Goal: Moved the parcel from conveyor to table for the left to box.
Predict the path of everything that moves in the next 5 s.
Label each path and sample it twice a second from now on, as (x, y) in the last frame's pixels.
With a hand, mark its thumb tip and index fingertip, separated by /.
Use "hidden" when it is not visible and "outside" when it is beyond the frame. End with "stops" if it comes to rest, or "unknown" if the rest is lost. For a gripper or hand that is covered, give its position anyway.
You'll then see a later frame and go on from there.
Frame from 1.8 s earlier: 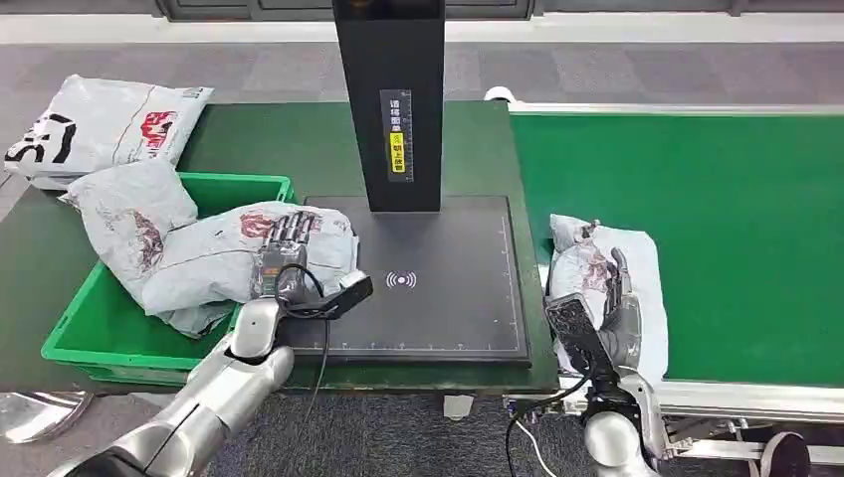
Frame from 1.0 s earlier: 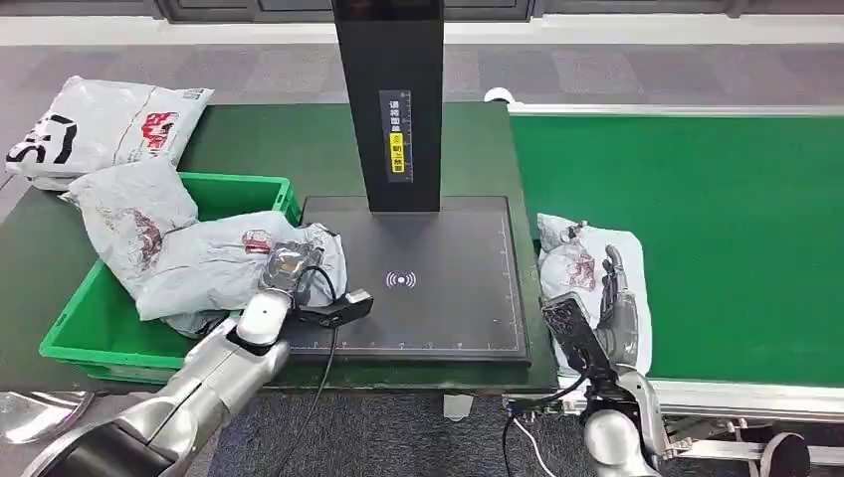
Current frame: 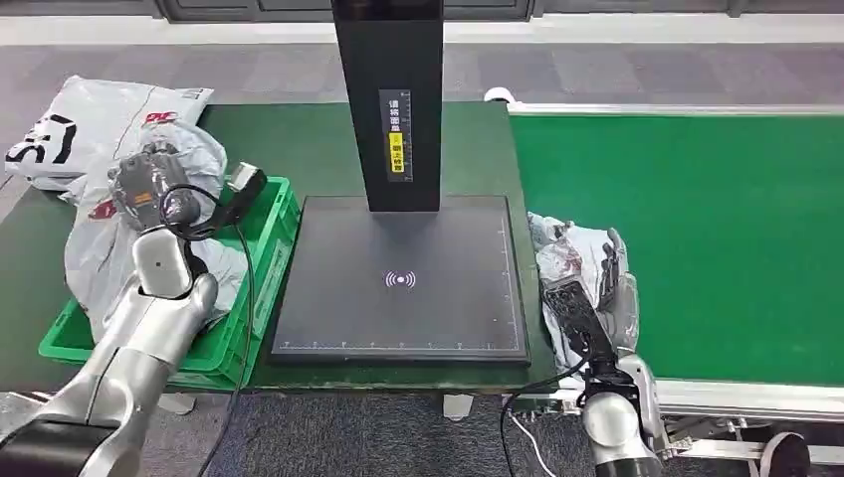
grey plastic parcel with red print: (139, 227) (145, 252) (151, 273) stops
crumpled white parcel with red print: (580, 295) (580, 295) (580, 295) (580, 296) (580, 298) (579, 298) (577, 295) (576, 293) (576, 292) (570, 271) (558, 219)
left robot hand: (190, 171)/(167, 145) (212, 207)/(198, 182) (232, 227)/(216, 202) (236, 192)/(188, 158) (257, 201)/(224, 138) (416, 237)/(390, 172) (444, 271)/(423, 192) (446, 274)/(425, 194) (444, 274)/(421, 195) (435, 269)/(409, 194) (422, 258)/(390, 189)
right robot hand: (557, 264)/(611, 232) (557, 265)/(608, 238) (558, 266)/(608, 243) (566, 269)/(621, 247) (595, 280)/(662, 257) (620, 294)/(673, 296) (592, 304)/(628, 306) (584, 297)/(618, 304) (582, 292)/(617, 297) (577, 265)/(616, 261) (569, 208)/(612, 187)

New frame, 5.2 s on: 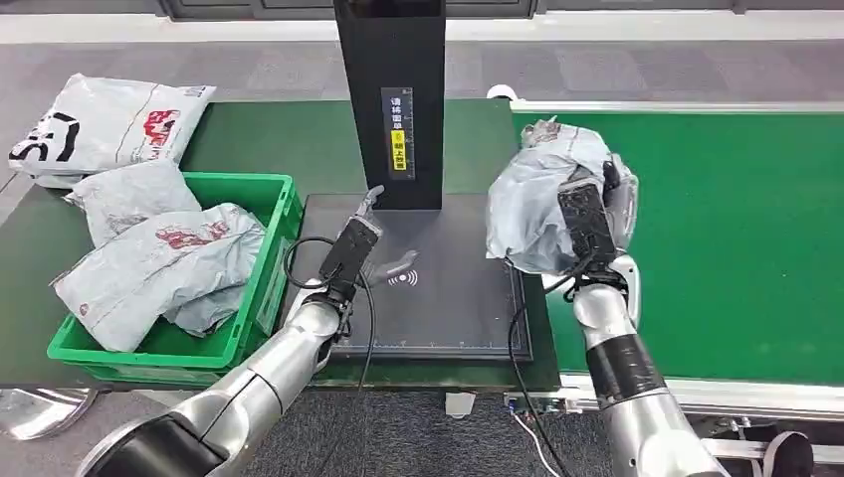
crumpled white parcel with red print: (553, 199) (503, 231) (454, 263) (427, 283) (433, 286) (444, 291) (435, 282) (389, 243) (343, 204) (270, 177) (194, 190)
left robot hand: (417, 253)/(382, 187) (416, 251)/(382, 186) (416, 250)/(381, 184) (418, 252)/(384, 184) (428, 272)/(405, 216) (445, 312)/(445, 277) (436, 311)/(442, 279) (388, 254)/(377, 222) (340, 198)/(312, 165) (262, 157)/(222, 129) (200, 171)/(159, 148)
right robot hand: (566, 186)/(611, 158) (507, 224)/(540, 198) (448, 263)/(470, 238) (432, 275)/(462, 237) (491, 256)/(548, 201) (538, 251)/(603, 202) (541, 252)/(606, 203) (542, 252)/(606, 204) (543, 253)/(606, 205) (550, 253)/(613, 206) (558, 255)/(622, 208)

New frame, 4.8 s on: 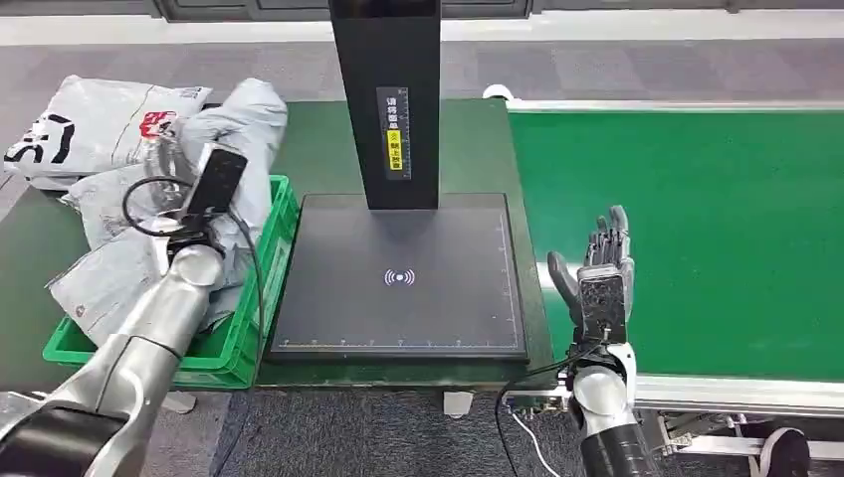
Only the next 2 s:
crumpled white parcel with red print: (227, 171) (145, 217) (151, 220) (157, 224) (164, 227)
left robot hand: (222, 150)/(174, 124) (169, 202)/(137, 184) (192, 189)/(167, 162) (214, 177)/(197, 140) (237, 165)/(227, 117)
right robot hand: (553, 253)/(616, 207) (566, 257)/(630, 209) (564, 249)/(630, 202) (562, 240)/(629, 194) (561, 232)/(628, 186)

